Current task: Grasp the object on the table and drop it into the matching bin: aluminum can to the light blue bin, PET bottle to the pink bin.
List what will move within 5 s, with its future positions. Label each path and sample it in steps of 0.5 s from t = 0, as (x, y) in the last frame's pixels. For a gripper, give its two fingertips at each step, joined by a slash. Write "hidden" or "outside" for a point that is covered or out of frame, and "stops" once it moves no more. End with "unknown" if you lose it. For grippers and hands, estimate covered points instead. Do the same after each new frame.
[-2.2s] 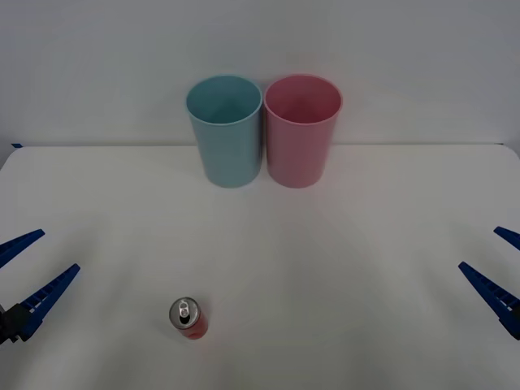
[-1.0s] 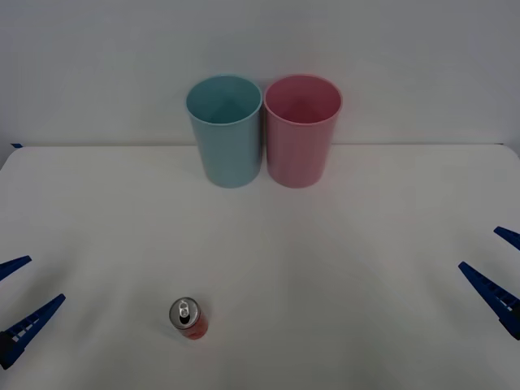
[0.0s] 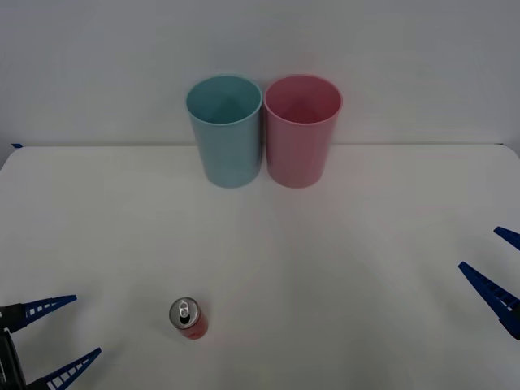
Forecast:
red aluminum can: (188, 318) (188, 318) (188, 318) (188, 318) (188, 318) (188, 318) (187, 314) (185, 309) (173, 295) (146, 262) (125, 219)
robot's left gripper: (97, 348)/(74, 300) (120, 366)/(102, 313) (141, 363)/(122, 311) (172, 350)/(151, 301) (196, 342)/(176, 294) (211, 335)/(191, 289) (208, 322)/(196, 295) (203, 309)/(201, 305) (195, 294)/(194, 291) (161, 259)/(159, 256) (140, 211)/(137, 209)

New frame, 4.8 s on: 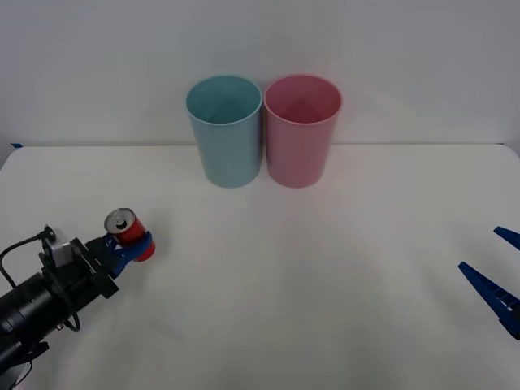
red aluminum can: (130, 235) (118, 194) (111, 137) (127, 92) (154, 62) (186, 47) (203, 43) (214, 85) hidden hidden hidden
robot's left gripper: (147, 228)/(145, 226) (137, 188)/(135, 186) (130, 131)/(128, 129) (140, 84)/(137, 83) (171, 55)/(168, 54) (202, 41)/(199, 41) (219, 40)/(217, 39) (227, 41)/(209, 35) (235, 46)/(198, 36) (205, 59)/(170, 48) (166, 93)/(131, 75)

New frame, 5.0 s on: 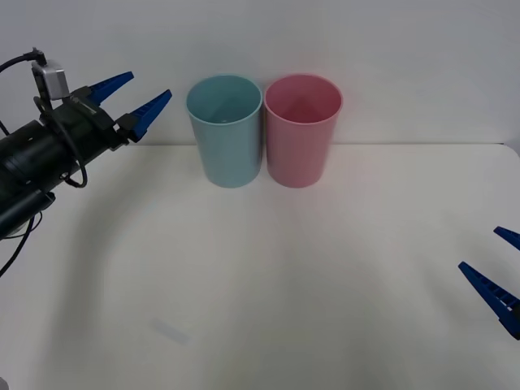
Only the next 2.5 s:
robot's left gripper: (166, 93)/(131, 75) (124, 141)/(88, 113) (84, 185)/(47, 148) (59, 223)/(25, 183) (49, 256)/(16, 214) (48, 272)/(16, 229)

